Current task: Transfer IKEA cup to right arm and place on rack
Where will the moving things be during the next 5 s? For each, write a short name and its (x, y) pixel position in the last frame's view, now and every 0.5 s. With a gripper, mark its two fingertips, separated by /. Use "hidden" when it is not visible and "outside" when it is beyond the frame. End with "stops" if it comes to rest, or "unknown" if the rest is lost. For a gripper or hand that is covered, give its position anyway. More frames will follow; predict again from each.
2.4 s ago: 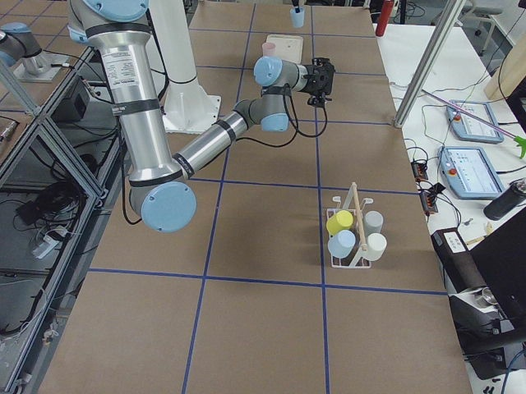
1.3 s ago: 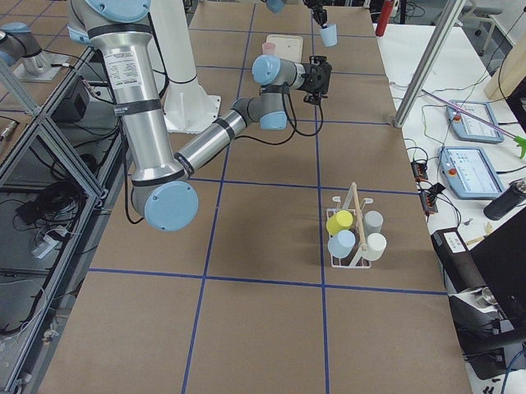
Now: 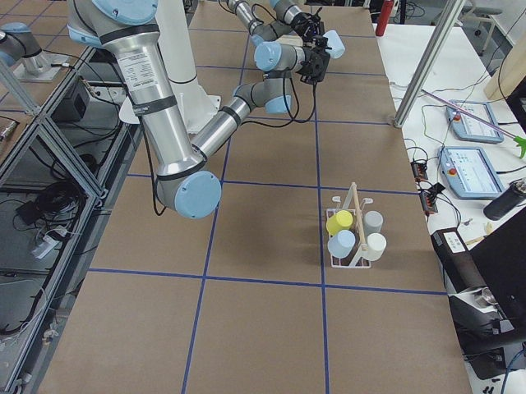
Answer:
light blue cup: (334, 44) (338, 47) (342, 49) (340, 51) (337, 53) (334, 55) (331, 56) (330, 58) (329, 58) (329, 58) (336, 60)
robot's left gripper: (328, 50)/(329, 50) (336, 56)/(336, 55) (335, 56)/(336, 55) (331, 59)/(331, 58) (329, 60)/(329, 59) (325, 60)/(326, 59) (322, 61)/(322, 61) (321, 62)/(321, 61) (320, 63)/(320, 62) (319, 65)/(320, 62) (312, 71)/(323, 54)
robot's right gripper: (330, 49)/(322, 74) (330, 43)/(321, 67) (331, 44)/(322, 67) (336, 47)/(326, 69) (338, 48)/(328, 71) (338, 48)/(328, 71) (338, 48)/(328, 71) (338, 48)/(328, 71) (338, 48)/(328, 71) (338, 52)/(330, 68) (342, 49)/(335, 66)

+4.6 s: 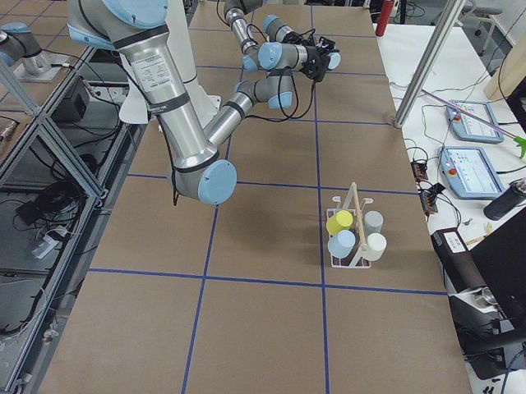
light blue cup: (330, 58) (339, 60) (351, 70) (371, 96) (391, 123) (399, 147) (395, 170) (391, 189) (382, 194) (377, 197) (372, 200)
robot's left gripper: (318, 65)/(320, 63) (311, 71)/(324, 52) (312, 71)/(324, 51) (321, 72)/(329, 53) (321, 51)/(326, 44) (311, 33)/(312, 32) (306, 24)/(305, 26) stops
robot's right gripper: (338, 51)/(331, 68) (345, 49)/(338, 66) (360, 64)/(354, 82) (381, 90)/(377, 109) (402, 116)/(399, 134) (411, 142)/(411, 159) (409, 171)/(411, 186) (398, 180)/(400, 195) (390, 186)/(392, 200) (385, 187)/(387, 201) (384, 187)/(386, 201)

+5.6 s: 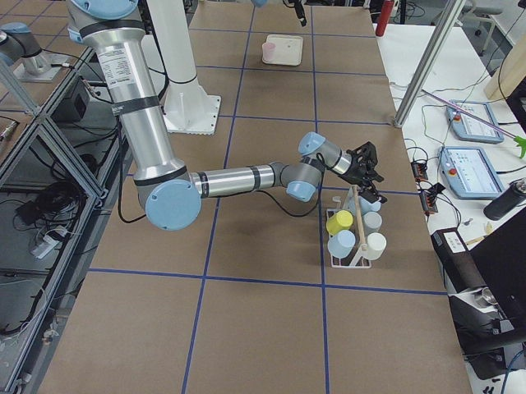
pink cup: (269, 52) (269, 52) (269, 52) (269, 52) (269, 52) (269, 52) (269, 52) (269, 52) (268, 51) (268, 50) (279, 40)
robot's left gripper: (305, 23)/(304, 26) (305, 22)/(303, 24) (305, 19)/(302, 23) (294, 20)/(291, 26) (280, 31)/(277, 36) (272, 40)/(269, 45) (272, 40)/(269, 46) (272, 41)/(269, 47) (271, 42)/(269, 47) (270, 44)/(269, 45) (272, 25)/(272, 25)
robot's right gripper: (382, 180)/(386, 199) (385, 167)/(389, 187) (374, 143)/(377, 166) (356, 110)/(354, 136) (351, 103)/(348, 129) stops

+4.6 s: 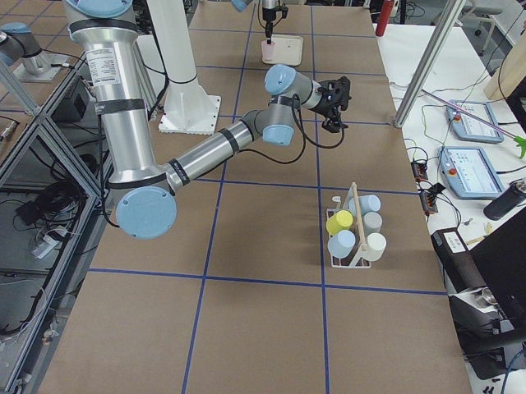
pink cup: (268, 49) (283, 37) (297, 25) (309, 27) (321, 29) (328, 32) (328, 34) (329, 36) (330, 39) (328, 42) (325, 46)
robot's left gripper: (268, 42)/(268, 42) (278, 21)/(278, 21) (299, 18)/(299, 18) (313, 19)/(314, 19) (321, 25)/(321, 25) (327, 28)/(327, 28) (326, 38)/(326, 38) (321, 43)/(322, 43) (323, 43)/(323, 42) (320, 47)/(320, 47) (316, 50)/(316, 50)
robot's right gripper: (349, 100)/(346, 126) (349, 99)/(346, 125) (343, 91)/(339, 117) (340, 84)/(336, 111) (341, 80)/(337, 107) (339, 79)/(334, 106) (332, 72)/(325, 98) (329, 51)/(320, 76) (321, 41)/(314, 66) stops

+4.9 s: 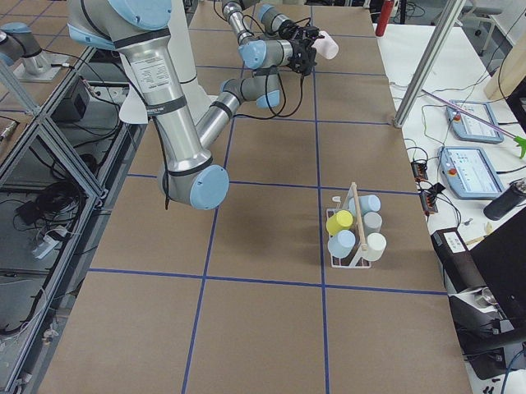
pink cup: (325, 45) (324, 47) (322, 49) (321, 50) (320, 51) (322, 50) (332, 55) (349, 71) (365, 107) (361, 134) (353, 159)
robot's left gripper: (316, 50)/(317, 49) (314, 51)/(314, 51) (311, 52)/(312, 52) (310, 53)/(310, 52) (308, 53)/(308, 53) (304, 58)/(310, 49) (298, 62)/(313, 42) (301, 62)/(314, 41) (306, 70)/(316, 51) (309, 61)/(317, 49) (308, 50)/(314, 44)
robot's right gripper: (323, 38)/(316, 62) (324, 38)/(317, 62) (325, 39)/(317, 63) (325, 39)/(318, 63) (325, 40)/(318, 63) (327, 40)/(321, 58) (337, 40)/(331, 59) (355, 59)/(350, 78) (371, 97)/(367, 116) (375, 129)/(373, 147) (363, 153)/(360, 169)

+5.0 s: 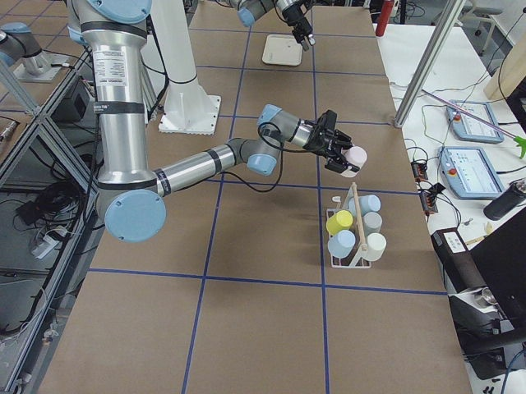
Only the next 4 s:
pink cup: (353, 162) (347, 171) (342, 181) (340, 187) (341, 189) (343, 192) (341, 196) (338, 200) (336, 203)
robot's right gripper: (361, 155)/(359, 170) (348, 172)/(347, 185) (347, 178)/(345, 191) (349, 181)/(348, 194) (350, 181)/(349, 194) (351, 186)/(350, 198) (352, 184)/(351, 196) (351, 179)/(350, 195) (352, 169)/(351, 186)

